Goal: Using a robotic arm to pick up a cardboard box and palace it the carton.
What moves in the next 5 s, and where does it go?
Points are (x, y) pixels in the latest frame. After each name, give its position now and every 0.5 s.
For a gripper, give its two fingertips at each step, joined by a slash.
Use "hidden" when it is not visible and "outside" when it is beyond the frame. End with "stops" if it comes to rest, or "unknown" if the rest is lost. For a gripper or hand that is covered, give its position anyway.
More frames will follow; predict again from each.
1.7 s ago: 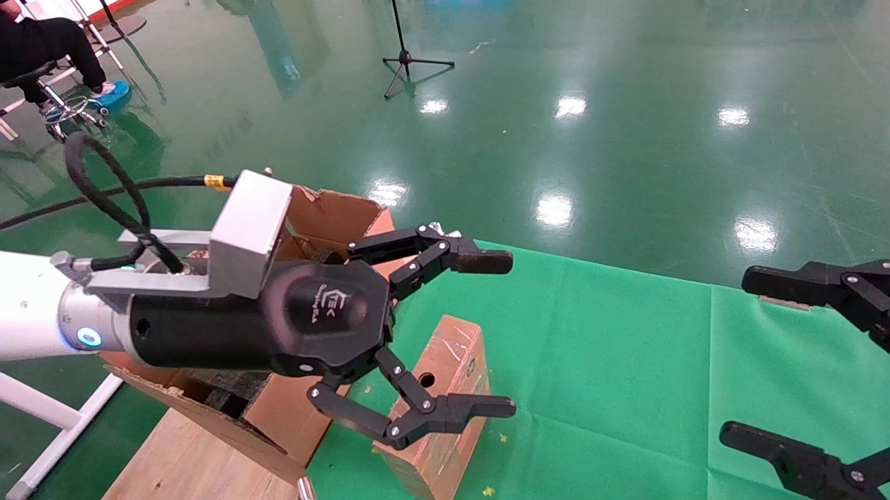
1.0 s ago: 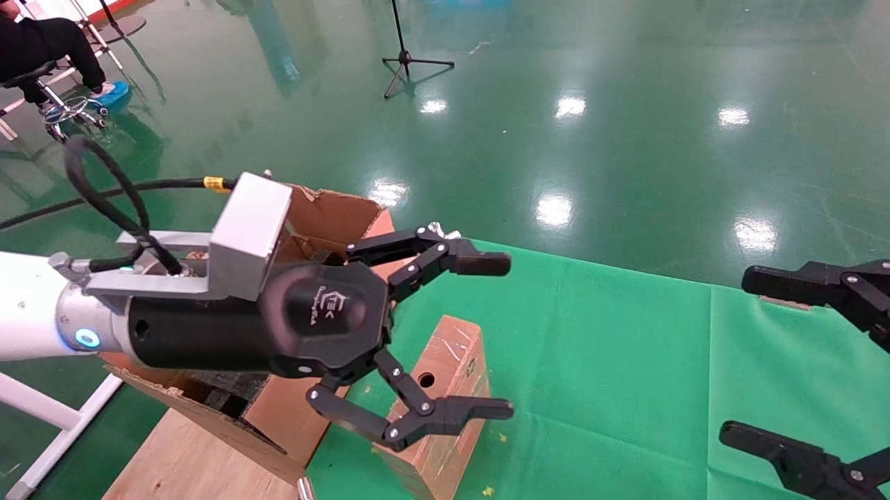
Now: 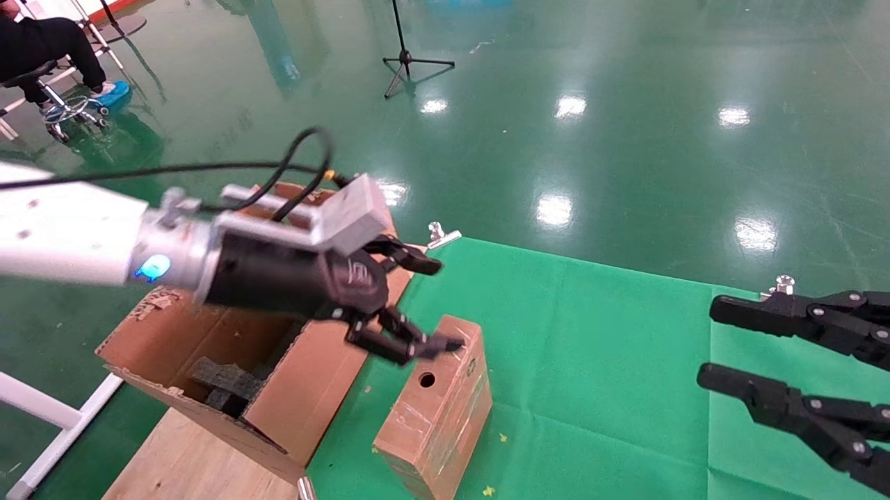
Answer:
small taped cardboard box: (434, 407) (434, 407) (434, 407) (434, 407) (434, 407) (439, 379) (446, 343) (303, 191) (214, 254) (209, 292) (218, 308)
left gripper: (441, 267)/(463, 343) (463, 307)/(474, 342) (471, 354)/(478, 365) (457, 375)/(469, 389) (454, 379)/(468, 391) (451, 353)/(464, 362) (448, 319)/(459, 326) (283, 165)/(290, 171) (212, 228)/(219, 235) (209, 267)/(217, 274) (216, 285)/(224, 292)
right gripper: (712, 308)/(699, 375) (710, 325)/(702, 357) (709, 335)/(704, 346) (709, 335)/(704, 346) (707, 322)/(700, 359) (721, 303)/(707, 389) (738, 282)/(716, 422) (743, 279)/(721, 431) stops

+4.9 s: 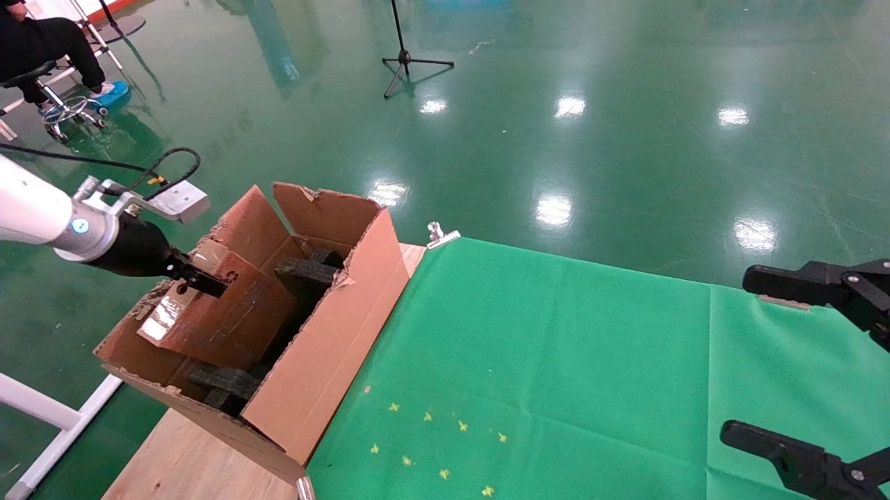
small taped cardboard box: (217, 306) (223, 317) (230, 328) (238, 339) (255, 345) (271, 351) (271, 351) (271, 351) (271, 351) (271, 351) hidden
left gripper: (214, 283)/(222, 290) (224, 292)/(232, 300) (233, 301)/(242, 309) (241, 296)/(254, 306) (243, 234)/(271, 252) (245, 172)/(288, 199) (278, 169)/(319, 202) (333, 176)/(369, 219) (403, 190)/(434, 247) (464, 216)/(484, 305) (510, 264)/(513, 414)

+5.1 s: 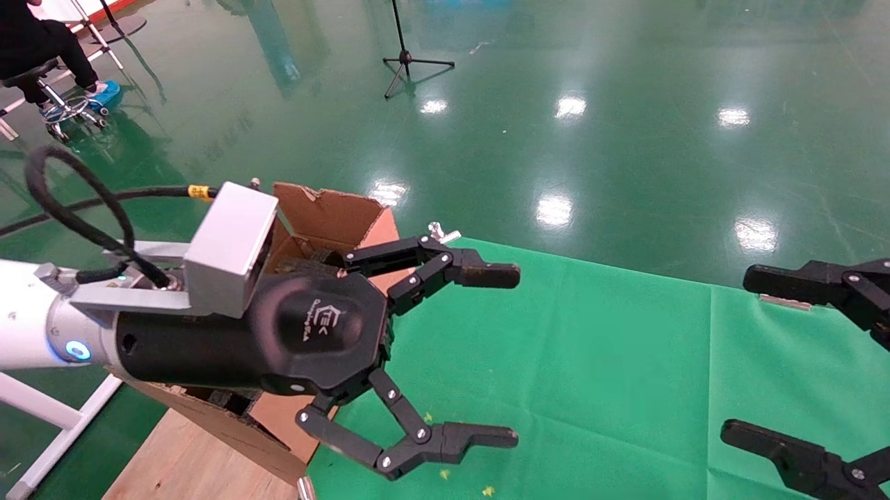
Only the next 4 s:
left gripper: (519, 275)/(517, 437) (516, 269)/(516, 425) (512, 264)/(515, 412) stops

